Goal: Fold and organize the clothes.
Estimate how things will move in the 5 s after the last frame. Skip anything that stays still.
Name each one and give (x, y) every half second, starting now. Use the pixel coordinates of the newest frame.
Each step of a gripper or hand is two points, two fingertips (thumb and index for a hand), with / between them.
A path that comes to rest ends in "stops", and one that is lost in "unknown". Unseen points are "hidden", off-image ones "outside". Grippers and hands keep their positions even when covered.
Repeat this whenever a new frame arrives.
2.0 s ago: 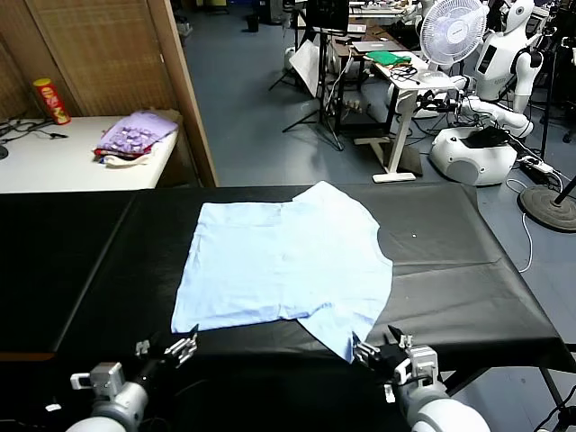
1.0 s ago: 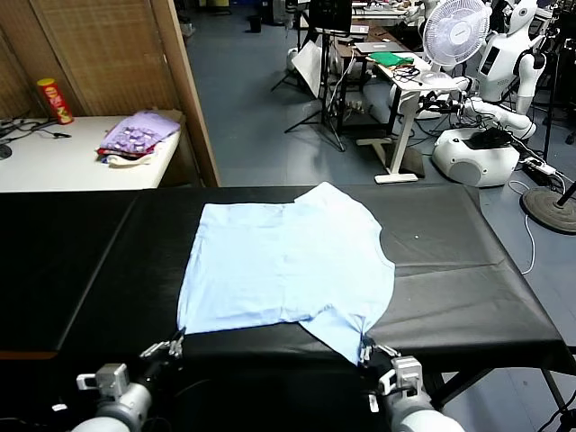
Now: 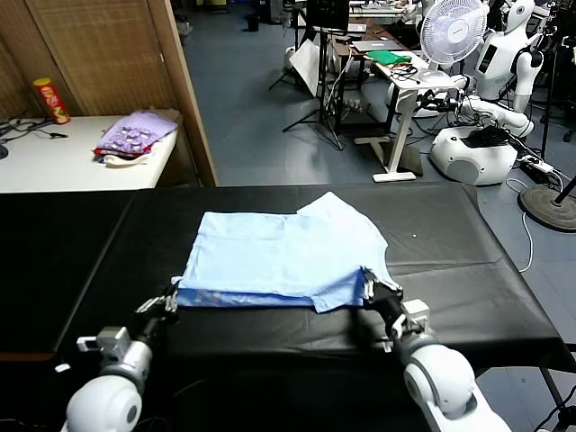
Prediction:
light blue T-shirt: (290, 256) (287, 255) (287, 255) (287, 255) (279, 271) (275, 281) stops
human hand: outside outside outside outside outside outside (554, 181)/(560, 186) (550, 184)/(558, 193) (548, 188)/(558, 198) outside outside
robot's left gripper: (179, 280)/(182, 280) (171, 282)/(182, 282) (169, 299)/(201, 296) (178, 302)/(181, 302) (161, 327)/(166, 327) (144, 313)/(183, 314) (175, 252)/(206, 250) (184, 234)/(212, 231) (193, 237)/(201, 236) (190, 229)/(192, 229) (176, 247)/(179, 247)
robot's right gripper: (355, 260)/(352, 261) (371, 261)/(345, 271) (382, 287)/(358, 294) (379, 298)/(377, 299) (380, 326)/(373, 328) (401, 271)/(367, 278) (373, 220)/(344, 226) (356, 219)/(329, 224) (334, 223)/(328, 223) (337, 212)/(335, 212) (353, 241)/(350, 242)

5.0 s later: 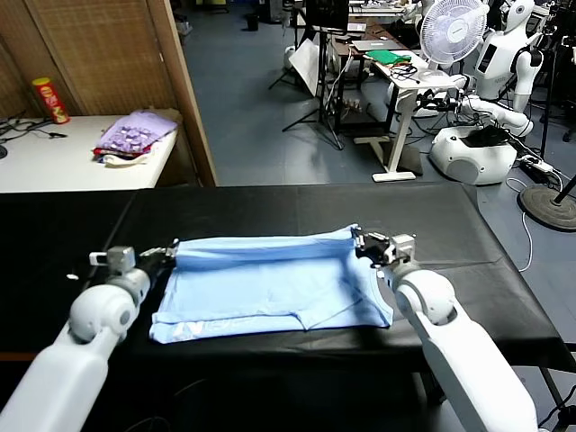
light blue T-shirt: (272, 283) (272, 289) (273, 295) (274, 298) (268, 291) (268, 292) (268, 292) (269, 291) (253, 290) (212, 289) (219, 288)
robot's left gripper: (176, 247)/(179, 247) (171, 287)/(174, 287) (159, 284)/(190, 285) (173, 277)/(202, 273) (175, 266)/(178, 266) (156, 264)/(181, 262) (148, 293)/(181, 286) (168, 304)/(183, 301) (132, 295)/(136, 295) (106, 268)/(111, 269) (229, 266)/(232, 266)
robot's right gripper: (353, 241)/(350, 242) (354, 282)/(350, 283) (384, 250)/(352, 257) (372, 255)/(349, 259) (359, 254)/(356, 254) (377, 255)/(348, 258) (372, 253)/(341, 256) (369, 256)/(338, 260) (374, 254)/(343, 257) (375, 257)/(343, 260) (377, 265)/(344, 267)

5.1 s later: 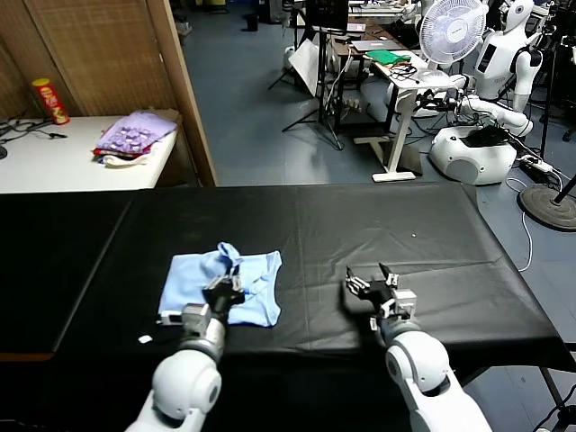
light blue T-shirt: (222, 288) (228, 289) (229, 289) (229, 289) (229, 289) (229, 289) (221, 287) (148, 272) (157, 272) (191, 277) (224, 282)
robot's left gripper: (239, 266)/(243, 266) (261, 272)/(265, 272) (232, 253)/(264, 249) (161, 276)/(195, 270) (157, 280)/(187, 271) (176, 287)/(196, 273) (183, 276)/(185, 275) (108, 249)/(112, 250) (163, 245)/(166, 245) (258, 254)/(271, 256) (237, 246)/(271, 254)
robot's right gripper: (376, 265)/(343, 267) (370, 265)/(338, 268) (358, 265)/(327, 270) (308, 261)/(278, 274) (307, 270)/(277, 286) (321, 258)/(289, 269) (338, 259)/(304, 269) (355, 260)/(321, 268) (357, 264)/(323, 272) (334, 268)/(302, 276) (295, 277)/(267, 279)

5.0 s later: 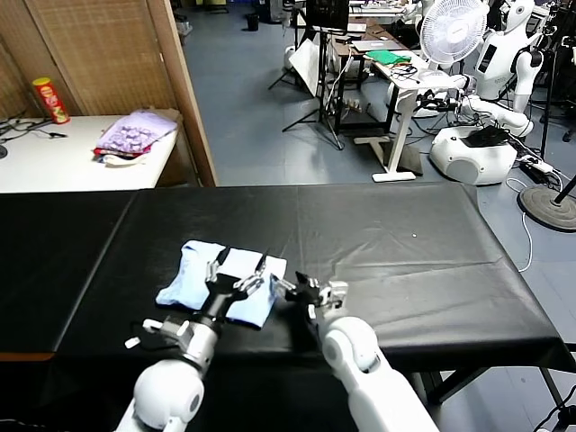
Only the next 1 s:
light blue T-shirt: (224, 282) (234, 276) (245, 271)
robot's left gripper: (237, 246)/(271, 254) (215, 255)/(249, 261) (190, 274)/(225, 276)
robot's right gripper: (295, 277)/(267, 279) (275, 259)/(272, 259) (316, 239)/(293, 251)

